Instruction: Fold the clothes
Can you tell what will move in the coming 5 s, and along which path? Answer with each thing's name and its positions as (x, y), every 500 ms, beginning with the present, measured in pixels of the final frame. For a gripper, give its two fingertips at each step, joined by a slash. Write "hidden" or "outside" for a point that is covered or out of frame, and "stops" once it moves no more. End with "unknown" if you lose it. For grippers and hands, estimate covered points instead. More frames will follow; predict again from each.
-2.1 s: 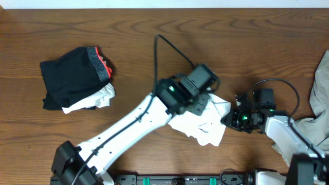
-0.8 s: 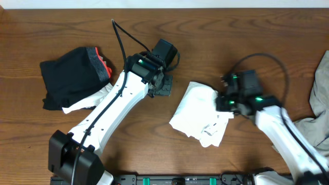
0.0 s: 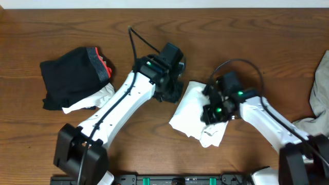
white garment: (202, 114) (203, 114) (204, 115) (205, 115) (205, 115) (205, 115) (211, 121) (211, 122) (209, 120) (207, 118) (146, 63)
robot's left gripper: (169, 96)/(178, 99) (174, 101)/(183, 104) (175, 123)/(181, 126) (166, 128)/(171, 130) (161, 100)/(177, 105) (180, 101)/(198, 104) (193, 113)/(206, 117) (196, 117)/(211, 119) (204, 122)/(210, 123) (199, 112)/(200, 112) (140, 63)/(141, 62)
robot's right gripper: (202, 122)/(202, 122) (218, 125)/(218, 125) (216, 107)/(217, 107) (236, 117)/(237, 117) (223, 106)/(228, 106) (222, 107)/(236, 109) (222, 109)/(227, 110) (219, 113)/(219, 113) (219, 112)/(219, 112) (226, 116)/(226, 117) (232, 107)/(234, 108)

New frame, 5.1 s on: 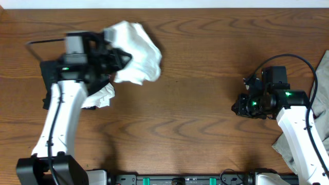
white garment: (134, 52) (76, 52) (72, 64) (71, 68) stops
robot's left gripper: (128, 57)/(129, 56) (67, 58)/(68, 56) (58, 94)/(65, 81) (54, 86)/(68, 72) (114, 112)/(137, 119) (102, 111)/(130, 121) stops
robot's right gripper: (232, 108)/(234, 109) (233, 109)/(234, 109) (233, 111)/(234, 111) (232, 107)/(235, 108) (244, 89)/(264, 93) (240, 96)/(266, 91) (242, 97)/(263, 103) (254, 105)/(280, 115) (243, 124)/(266, 133) (241, 124)/(262, 133) (241, 124)/(262, 133)

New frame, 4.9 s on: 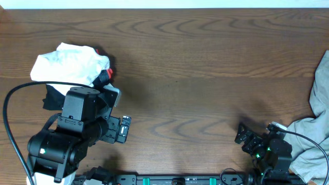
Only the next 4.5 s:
robot's left gripper: (100, 111)/(129, 120) (88, 111)/(120, 118) (78, 106)/(111, 109) (90, 107)/(119, 110) (95, 109)/(122, 113) (99, 111)/(125, 114) stops

